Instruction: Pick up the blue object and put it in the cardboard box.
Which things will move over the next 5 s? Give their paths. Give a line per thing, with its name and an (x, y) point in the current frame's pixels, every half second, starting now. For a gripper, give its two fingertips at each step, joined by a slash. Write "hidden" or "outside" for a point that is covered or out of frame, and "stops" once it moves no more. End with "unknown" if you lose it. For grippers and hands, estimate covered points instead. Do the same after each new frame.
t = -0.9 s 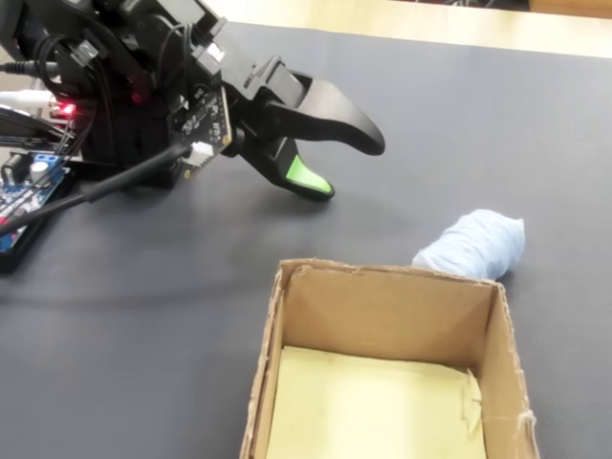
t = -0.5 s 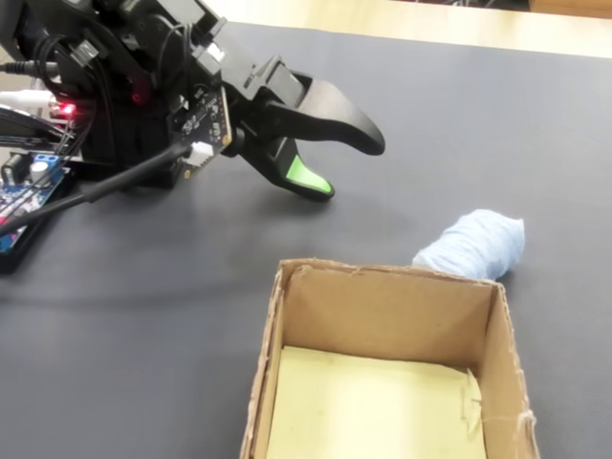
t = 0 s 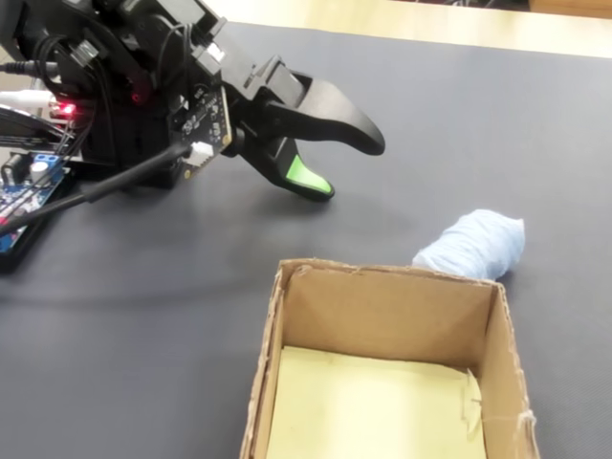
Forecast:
light blue yarn spool: (470, 251) (470, 251) (470, 251) (470, 251) (470, 251) (470, 251) (469, 246) (468, 219) (467, 191) (459, 175) (427, 204)
gripper: (363, 171)/(325, 193) (363, 171)/(324, 193) (363, 171)/(325, 193) (364, 170)/(325, 192) (415, 127)/(380, 153) (486, 114)/(435, 137) (504, 220)/(446, 214) (482, 263)/(447, 254) (490, 234)/(456, 238) (498, 115)/(470, 141) (458, 163)/(439, 179)

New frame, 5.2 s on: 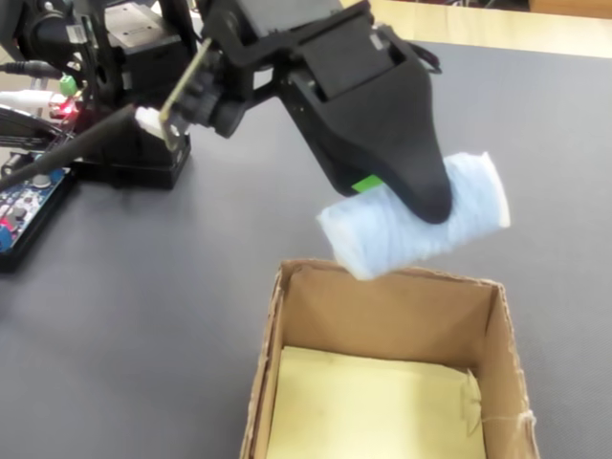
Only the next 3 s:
light blue yarn spool: (414, 215) (383, 432) (378, 393) stops
gripper: (453, 233)/(436, 240) (431, 271)/(407, 271) (486, 134)/(445, 180) (459, 85)/(423, 132) (403, 124)/(367, 159) (367, 155)/(329, 180) (366, 159)/(328, 184)

